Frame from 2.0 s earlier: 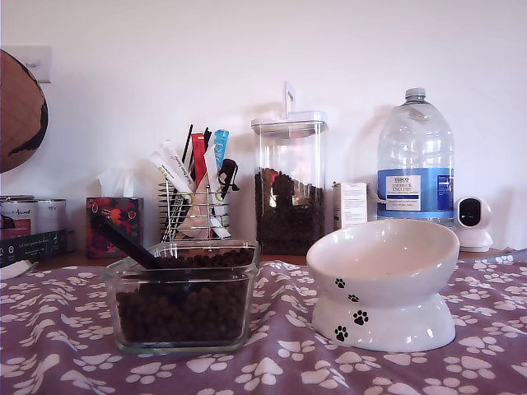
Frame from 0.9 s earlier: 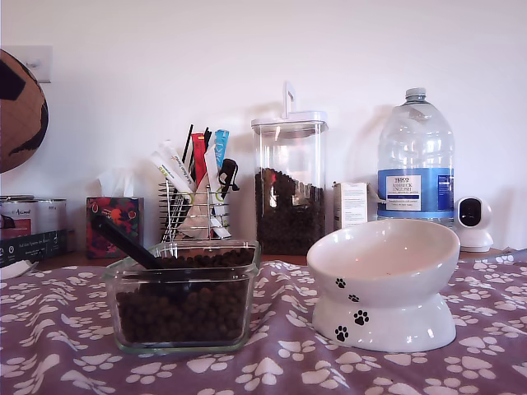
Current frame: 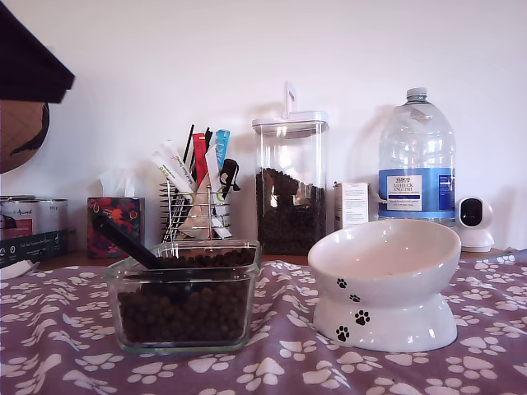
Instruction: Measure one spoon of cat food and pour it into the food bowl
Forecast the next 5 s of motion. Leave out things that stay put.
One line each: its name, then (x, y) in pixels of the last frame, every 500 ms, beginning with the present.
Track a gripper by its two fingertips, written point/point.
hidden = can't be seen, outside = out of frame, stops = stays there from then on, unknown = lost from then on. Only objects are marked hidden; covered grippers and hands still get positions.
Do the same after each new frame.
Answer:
black measuring spoon: (152, 262) (152, 262) (152, 262) (152, 262) (152, 263) (153, 264) (157, 259) (161, 248) (165, 237) (176, 223) (179, 217)
left gripper: (72, 81)/(62, 99) (139, 168)/(96, 198) (162, 209)/(98, 233) (169, 235)/(109, 247) (161, 247)/(118, 253) (145, 249)/(127, 253) (140, 242)/(132, 246) (143, 230)/(135, 234) (145, 217)/(138, 222) (154, 202)/(147, 207) (157, 193)/(150, 199)
right gripper: outside outside outside outside outside outside outside outside (481, 147)/(488, 159) (475, 158)/(484, 170) (473, 163)/(483, 175)

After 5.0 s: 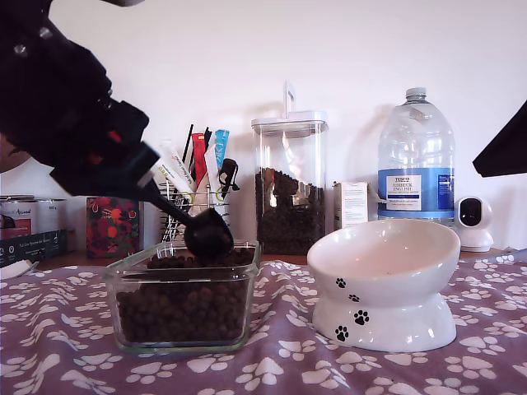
black measuring spoon: (179, 216) (174, 223) (167, 222) (163, 217) (161, 224) (162, 236) (163, 249) (163, 255) (164, 259) (158, 267) (154, 271)
left gripper: (157, 193)/(150, 198) (146, 195)/(140, 206) (142, 192)/(135, 205) (140, 187)/(133, 200) (141, 199)/(133, 210) (147, 213)/(138, 224) (150, 226)/(142, 237) (147, 231)/(140, 242) (152, 240)/(144, 246) (140, 255)/(132, 260) (133, 262)/(123, 266)

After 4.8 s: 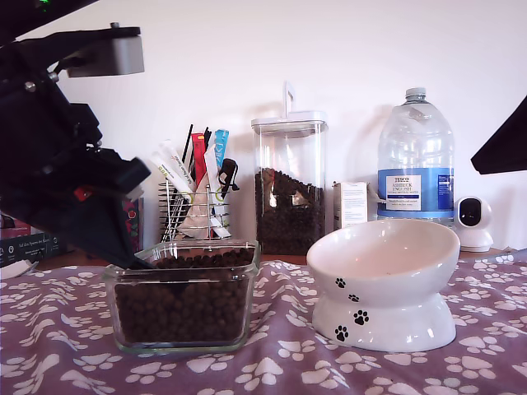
black measuring spoon: (154, 271) (154, 271) (153, 271) (153, 269) (156, 253) (160, 236) (163, 217) (180, 185) (207, 154) (260, 161) (291, 172)
spoonful of brown kibble: (189, 281) (189, 280) (189, 279) (188, 277) (192, 262) (196, 246) (199, 229) (216, 195) (243, 163) (293, 168) (324, 178)
left gripper: (133, 262)/(125, 266) (134, 262)/(122, 266) (135, 262)/(118, 266) (133, 259)/(115, 264) (128, 237)/(112, 243) (126, 214)/(111, 220) (129, 194)/(114, 200) (142, 162)/(129, 170) (168, 131)/(156, 141) (217, 138)/(204, 149) (251, 149)/(239, 159)

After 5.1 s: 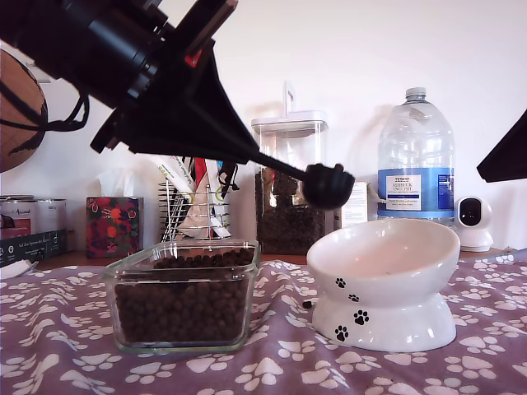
black measuring spoon: (297, 174) (307, 196) (315, 201) (327, 193) (324, 188) (331, 184) (334, 188) (335, 195) (327, 189) (278, 158) (219, 144)
spoonful of brown kibble: (329, 180) (339, 203) (349, 209) (364, 203) (364, 200) (368, 200) (368, 218) (368, 267) (373, 275) stops
left gripper: (257, 151)/(245, 160) (264, 172)/(251, 181) (278, 180)/(268, 187) (289, 175)/(282, 182) (284, 167)/(278, 176) (287, 157)/(282, 170) (290, 158)/(284, 170) (298, 165)/(291, 176) (292, 161)/(285, 172) (246, 138)/(240, 147) (186, 121)/(174, 128)
right gripper: (478, 169)/(487, 181) (478, 169)/(487, 181) (478, 169)/(487, 181) (478, 169)/(487, 181) (476, 168)/(485, 179) (469, 161)/(478, 174) (465, 155)/(474, 168) stops

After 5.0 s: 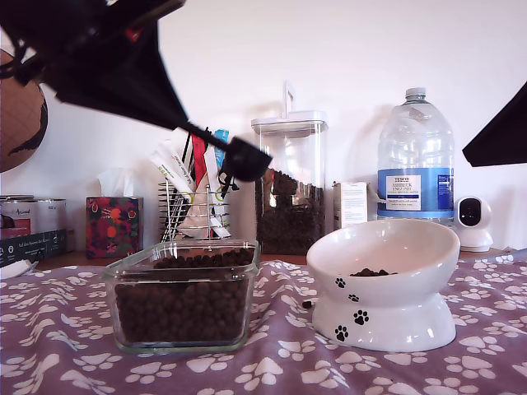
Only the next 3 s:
black measuring spoon: (219, 144) (161, 246) (155, 265) (163, 265) stops
left gripper: (186, 121)/(174, 128) (142, 230)/(127, 236) (142, 250)/(120, 253) (147, 206)/(125, 211) outside outside outside
right gripper: (463, 151)/(472, 165) (463, 151)/(472, 165) (463, 151)/(472, 165) (459, 132)/(466, 143) outside outside outside

